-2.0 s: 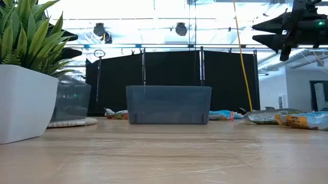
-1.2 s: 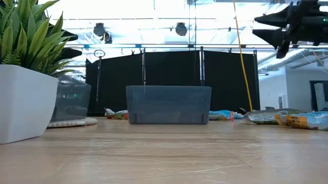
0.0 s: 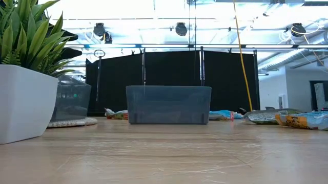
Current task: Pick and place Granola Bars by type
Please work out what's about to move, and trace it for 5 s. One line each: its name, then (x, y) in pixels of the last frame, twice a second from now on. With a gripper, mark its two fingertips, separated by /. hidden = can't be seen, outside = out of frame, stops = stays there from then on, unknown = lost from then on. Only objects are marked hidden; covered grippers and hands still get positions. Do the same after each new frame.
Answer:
orange and light blue granola bar: (306, 121) (306, 121) (306, 121) (306, 121) (306, 121) (306, 121) (306, 121) (306, 121) (303, 108) (298, 88) (293, 67)
robot's right gripper: outside outside/(215, 0) (236, 35)/(241, 42) (284, 85)/(286, 87) (295, 105)/(299, 108) (312, 118)/(314, 119) (327, 126)/(327, 124) (326, 125)/(326, 124) (325, 125)/(324, 124) (308, 105)/(308, 105) (290, 70)/(290, 70)

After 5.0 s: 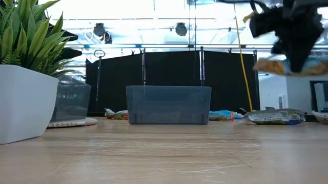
robot's right gripper: (290, 70)/(290, 70) (272, 25)/(272, 25) outside outside outside outside outside outside outside outside outside

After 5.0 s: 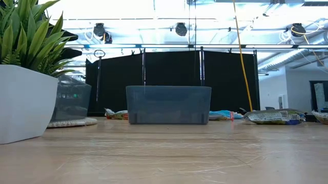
robot's right gripper: outside outside (325, 3)/(274, 17) (250, 38)/(233, 39) (219, 53)/(212, 48) (224, 61)/(219, 55) (222, 79)/(218, 76) (223, 95)/(217, 93) (223, 102)/(216, 102) (225, 110)/(219, 110) (226, 111)/(221, 110)

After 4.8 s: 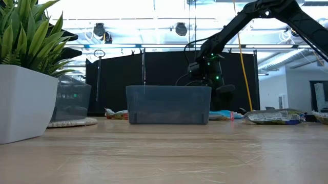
blue granola bar: (225, 114) (226, 114) (226, 114) (232, 100) (240, 84) (237, 62) (226, 38) (225, 28) hidden hidden hidden
robot's right gripper: (227, 111)/(221, 110) (225, 111)/(222, 111) (223, 110)/(223, 110) (224, 102)/(224, 102) (230, 82)/(230, 82) (232, 56)/(232, 56) (217, 34)/(217, 34) (220, 18)/(220, 18) outside outside outside

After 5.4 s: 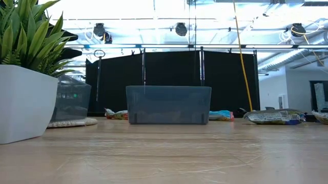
robot's right gripper: outside outside outside outside outside outside outside outside outside outside outside/(168, 1)

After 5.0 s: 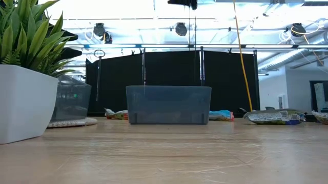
robot's right gripper: outside/(168, 1) (158, 33)/(162, 39) (156, 63)/(161, 68) (158, 82)/(164, 87) (159, 99)/(164, 103) (164, 107)/(170, 110) (165, 111)/(170, 113) (168, 113)/(173, 115) (170, 114)/(173, 115) (172, 114)/(172, 114) (170, 96)/(170, 96)

